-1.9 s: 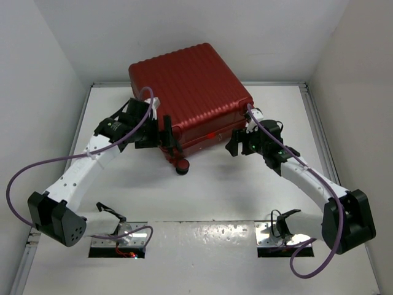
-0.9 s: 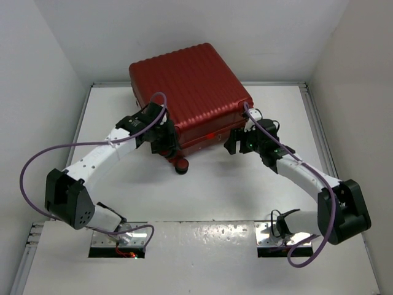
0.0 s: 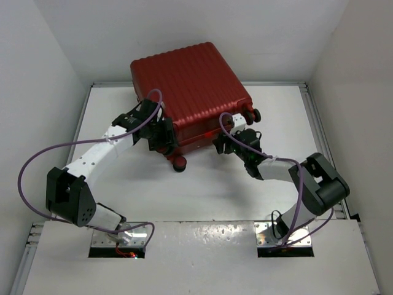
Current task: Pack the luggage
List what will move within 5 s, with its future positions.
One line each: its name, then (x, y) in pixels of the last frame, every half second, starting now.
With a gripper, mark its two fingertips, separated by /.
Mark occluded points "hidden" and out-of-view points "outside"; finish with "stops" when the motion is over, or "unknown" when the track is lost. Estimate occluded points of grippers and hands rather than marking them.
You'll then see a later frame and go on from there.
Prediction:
red hard-shell suitcase: (189, 101) (189, 101) (187, 100) (183, 98) (179, 97) (176, 95) (171, 93) (168, 92) stops
robot's left gripper: (166, 147)/(177, 144) (165, 146)/(177, 143) (161, 144)/(172, 140) (150, 140)/(160, 136) (143, 138)/(153, 134) (132, 133)/(143, 129) (124, 130)/(135, 126) (119, 128)/(130, 125) (117, 127)/(129, 124) (117, 126)/(128, 122) (102, 99)/(124, 95)
robot's right gripper: (215, 140)/(225, 137) (215, 136)/(221, 134) (217, 135)/(217, 135) (227, 133)/(227, 133) (240, 129)/(240, 129) (236, 124)/(236, 124) (231, 111)/(231, 111) (225, 94)/(225, 94) (221, 77)/(221, 77) (225, 79)/(230, 78) (240, 97)/(252, 95)

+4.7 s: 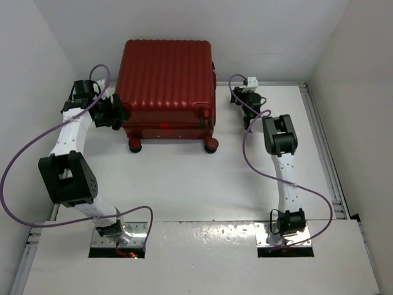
red hard-shell suitcase: (165, 92) (165, 92) (165, 92) (165, 92) (165, 92) (165, 98) (165, 114) (164, 115) (161, 107) (158, 103) (158, 102)
robot's left gripper: (111, 122)/(127, 118) (111, 81)/(135, 80) (184, 114)/(205, 118) (192, 119)/(213, 120) (200, 124)/(213, 125) (188, 133)/(200, 141) (151, 154)/(157, 168) (136, 152)/(143, 161) (119, 143)/(129, 148) (120, 140)/(131, 145) (121, 139)/(133, 143)
robot's right gripper: (233, 90)/(242, 89) (236, 118)/(247, 114) (250, 138)/(262, 137) (257, 143)/(270, 143) (258, 144)/(271, 143) (250, 143)/(262, 140) (237, 145)/(248, 139) (224, 148)/(234, 140) (225, 144)/(235, 136) (205, 126)/(217, 120) (209, 119)/(221, 114)

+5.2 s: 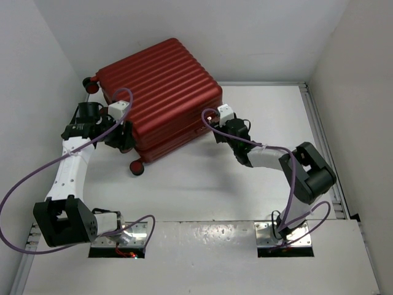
robot's right gripper: (217, 129)/(227, 124) (221, 130)/(232, 125) (204, 125)/(215, 119) (208, 130)/(217, 125) (219, 119)/(221, 118) (234, 111)/(238, 110) (205, 123)/(212, 120) (209, 125)/(215, 122) (211, 122)/(213, 120) (214, 120)/(214, 120) (221, 116)/(221, 116)

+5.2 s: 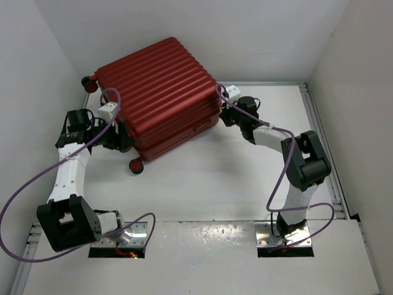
robot's left gripper: (120, 140)/(131, 142) (108, 138)/(120, 139) (108, 139)/(120, 140) (110, 140)/(121, 140) (111, 142)/(122, 141) (111, 143)/(122, 141) (107, 143)/(123, 141) (94, 121)/(116, 125) (102, 110)/(116, 118) (79, 119)/(96, 117) (79, 122)/(94, 115)
robot's right gripper: (223, 114)/(223, 113) (222, 109)/(222, 109) (215, 98)/(215, 98) (207, 88)/(207, 88) (202, 80)/(202, 80) (202, 80)/(202, 80) (217, 98)/(227, 95) (236, 80)/(249, 75) (237, 99)/(248, 96) (241, 93)/(252, 93) (216, 83)/(223, 87)

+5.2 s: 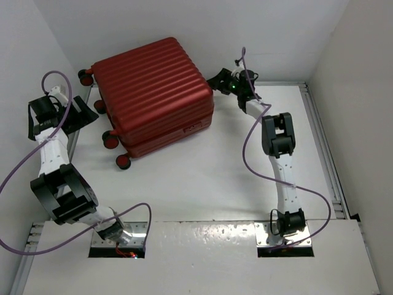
red hard-shell suitcase: (151, 98) (151, 98) (149, 102) (147, 105) (156, 110) (159, 115) (147, 112) (142, 111) stops
robot's left gripper: (82, 122)/(96, 115) (82, 122)/(97, 115) (81, 125)/(97, 116) (89, 112)/(104, 108) (109, 92)/(125, 95) (88, 81)/(109, 79) (84, 50)/(110, 58) (149, 127)/(160, 142) (158, 131)/(170, 145) stops
robot's right gripper: (207, 82)/(215, 85) (201, 93)/(205, 94) (203, 97)/(203, 97) (201, 113)/(201, 113) (197, 145)/(197, 145) (199, 153)/(199, 153) (176, 146)/(177, 144) (206, 142)/(210, 137) (194, 140)/(199, 135) (187, 133)/(192, 129) (185, 137)/(191, 132)

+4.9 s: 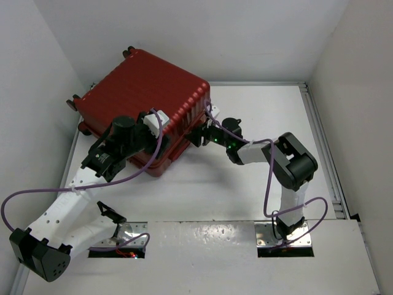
red hard-shell suitcase: (142, 111) (142, 111) (142, 111) (142, 111) (142, 111) (142, 111) (141, 111) (139, 113) (136, 115) (132, 113) (128, 107)
robot's left gripper: (156, 129)/(170, 143) (156, 129)/(170, 143) (163, 133)/(175, 149) (172, 145)/(182, 162) (178, 147)/(190, 162) (181, 145)/(193, 157) (182, 148)/(182, 148) (173, 155)/(173, 155) (162, 161)/(162, 161) (151, 163)/(151, 163) (146, 155)/(146, 155)
robot's right gripper: (186, 135)/(191, 131) (185, 137)/(188, 134) (188, 133)/(188, 133) (190, 133)/(190, 133) (190, 133)/(190, 133) (191, 132)/(191, 132) (194, 129)/(194, 129) (200, 124)/(200, 124) (209, 120)/(209, 120) (200, 115)/(200, 115) (190, 102)/(190, 102)

